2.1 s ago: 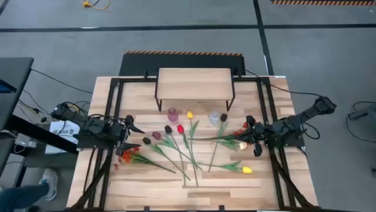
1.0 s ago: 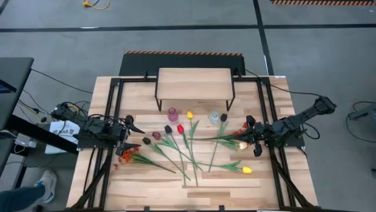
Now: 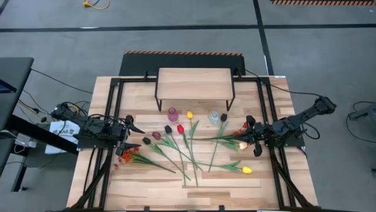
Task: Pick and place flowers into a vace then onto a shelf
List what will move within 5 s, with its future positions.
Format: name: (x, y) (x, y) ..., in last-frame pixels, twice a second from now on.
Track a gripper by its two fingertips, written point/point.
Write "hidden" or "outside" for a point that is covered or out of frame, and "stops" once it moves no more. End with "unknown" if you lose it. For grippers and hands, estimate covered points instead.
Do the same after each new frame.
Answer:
robot's left gripper: (145, 134)/(142, 146) (145, 134)/(142, 146) (145, 134)/(142, 146) (145, 134)/(142, 146) (145, 134)/(142, 146) (145, 134)/(142, 146) (145, 134)/(142, 146) (145, 134)/(142, 146) (145, 134)/(142, 146) (144, 127)/(143, 139) (137, 130)/(133, 143)
robot's right gripper: (234, 138)/(234, 138) (234, 138)/(234, 138) (234, 138)/(234, 138) (234, 138)/(234, 138) (234, 138)/(234, 138) (234, 138)/(234, 138) (234, 137)/(234, 137) (234, 137)/(234, 137) (233, 134)/(233, 133) (227, 141)/(227, 140) (223, 144)/(223, 143)

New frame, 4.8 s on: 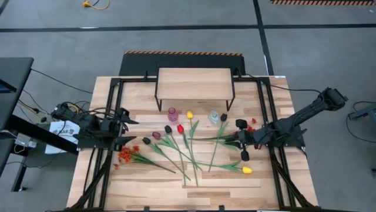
yellow tulip: (226, 167) (226, 167) (226, 167) (226, 167) (226, 167) (226, 167) (226, 167) (227, 167) (227, 168) (224, 163) (220, 146)
robot's left gripper: (139, 125)/(137, 138) (142, 134)/(138, 147) (145, 135)/(141, 148) (145, 135)/(140, 148) (144, 134)/(140, 147) (144, 135)/(140, 147) (144, 135)/(140, 147) (144, 135)/(140, 147) (144, 134)/(139, 147) (148, 133)/(144, 146) (154, 132)/(152, 145)
robot's right gripper: (225, 143)/(225, 142) (219, 145)/(219, 144) (217, 144)/(217, 142) (228, 158)/(228, 156) (233, 167)/(233, 165) (231, 170)/(231, 165) (232, 172)/(231, 168) (233, 170)/(233, 169) (230, 168)/(230, 168) (225, 163)/(225, 163) (229, 144)/(229, 144)

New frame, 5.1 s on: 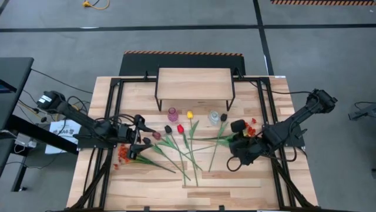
yellow tulip: (220, 143) (218, 130) (214, 131) (211, 134) (207, 138) (204, 139) (202, 140) (198, 137) stops
robot's left gripper: (156, 132)/(153, 145) (164, 131)/(163, 144) (179, 134)/(179, 147) (192, 136)/(192, 147) (196, 133)/(196, 142) (195, 136)/(194, 146) (194, 134)/(194, 143) (193, 130)/(195, 139) (193, 130)/(195, 139) (194, 137)/(194, 146) (193, 137)/(194, 146)
robot's right gripper: (228, 140)/(228, 140) (223, 125)/(223, 125) (218, 128)/(217, 128) (215, 129)/(215, 129) (209, 137)/(209, 137) (206, 140)/(206, 140) (203, 141)/(203, 141) (200, 133)/(200, 133) stops

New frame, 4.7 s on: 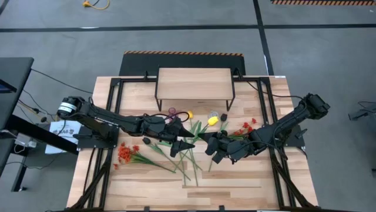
yellow tulip: (197, 137) (197, 136) (196, 136) (196, 136) (196, 136) (196, 136) (191, 129) (185, 121) (178, 114) (171, 110) (170, 100)
robot's left gripper: (194, 137)/(194, 146) (194, 139)/(195, 147) (197, 142)/(197, 145) (197, 144)/(197, 144) (197, 144)/(197, 144) (197, 144)/(197, 144) (196, 138)/(196, 138) (187, 117)/(187, 117) (186, 114)/(186, 114) (179, 110)/(179, 110) (177, 97)/(177, 97)
robot's right gripper: (199, 135)/(199, 135) (198, 135)/(198, 135) (198, 135)/(198, 135) (198, 134)/(198, 135) (199, 135)/(198, 135) (201, 137)/(199, 136) (212, 137)/(213, 133) (218, 135)/(221, 128) (224, 136)/(227, 131) (225, 140)/(227, 136) (219, 141)/(221, 137)

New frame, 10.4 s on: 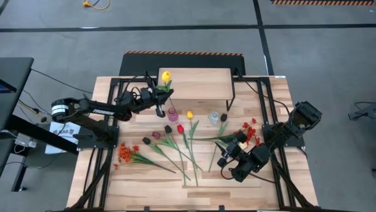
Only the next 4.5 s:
yellow tulip: (168, 89) (168, 90) (169, 91) (169, 93) (168, 94) (167, 95) (165, 96) (164, 97) (162, 97) (161, 96)
robot's left gripper: (173, 91)/(173, 91) (174, 91)/(174, 91) (174, 92)/(174, 92) (173, 90)/(174, 94) (173, 88)/(175, 94) (167, 88)/(171, 96) (163, 89)/(168, 96) (163, 89)/(168, 97) (161, 87)/(167, 94) (159, 86)/(165, 92)

